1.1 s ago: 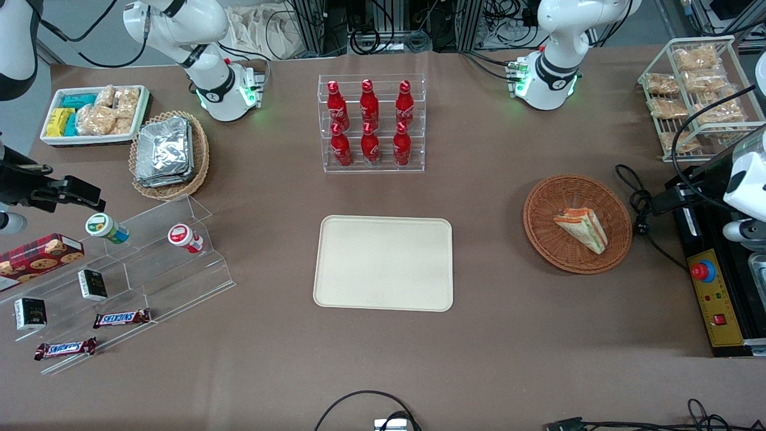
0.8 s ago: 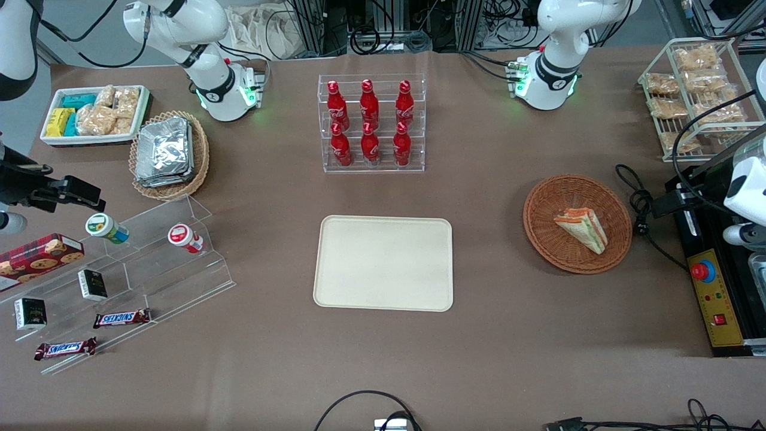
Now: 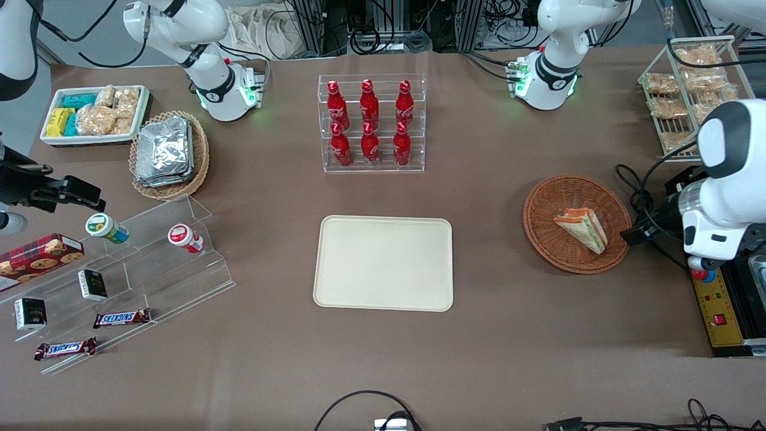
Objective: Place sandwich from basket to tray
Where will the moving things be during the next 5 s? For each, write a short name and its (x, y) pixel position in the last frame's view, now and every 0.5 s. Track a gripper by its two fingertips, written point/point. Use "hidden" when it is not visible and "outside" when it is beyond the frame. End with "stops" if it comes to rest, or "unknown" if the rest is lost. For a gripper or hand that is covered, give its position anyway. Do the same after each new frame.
wrapped triangular sandwich: (583, 227) (583, 227) (583, 227) (583, 227) (583, 227) (571, 234) (556, 241) (541, 248) (487, 259) (451, 266) hidden
gripper: (624, 235)/(655, 214) (602, 245)/(617, 215) (591, 244)/(602, 215) (585, 243)/(596, 214) (576, 241)/(587, 214) (580, 231)/(585, 220) (608, 225)/(612, 219) (561, 237)/(568, 234) (463, 262)/(470, 260) (439, 271)/(446, 271) (428, 259)/(434, 258)

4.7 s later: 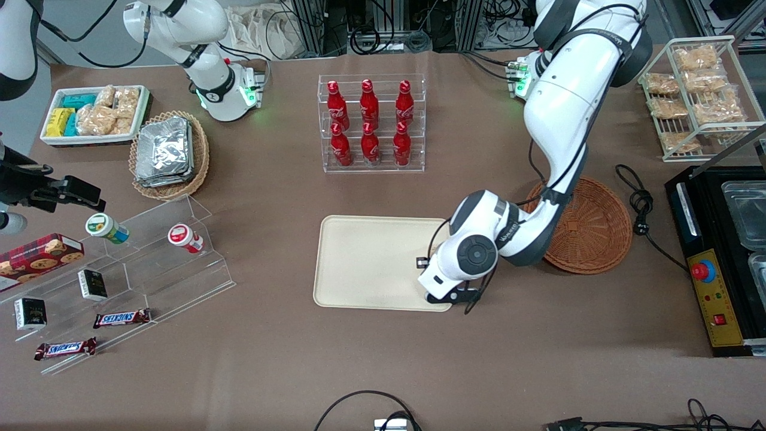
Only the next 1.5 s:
gripper: (433, 264)/(439, 264) (424, 260)/(440, 259) (440, 262)/(474, 259) (519, 246)/(557, 236)

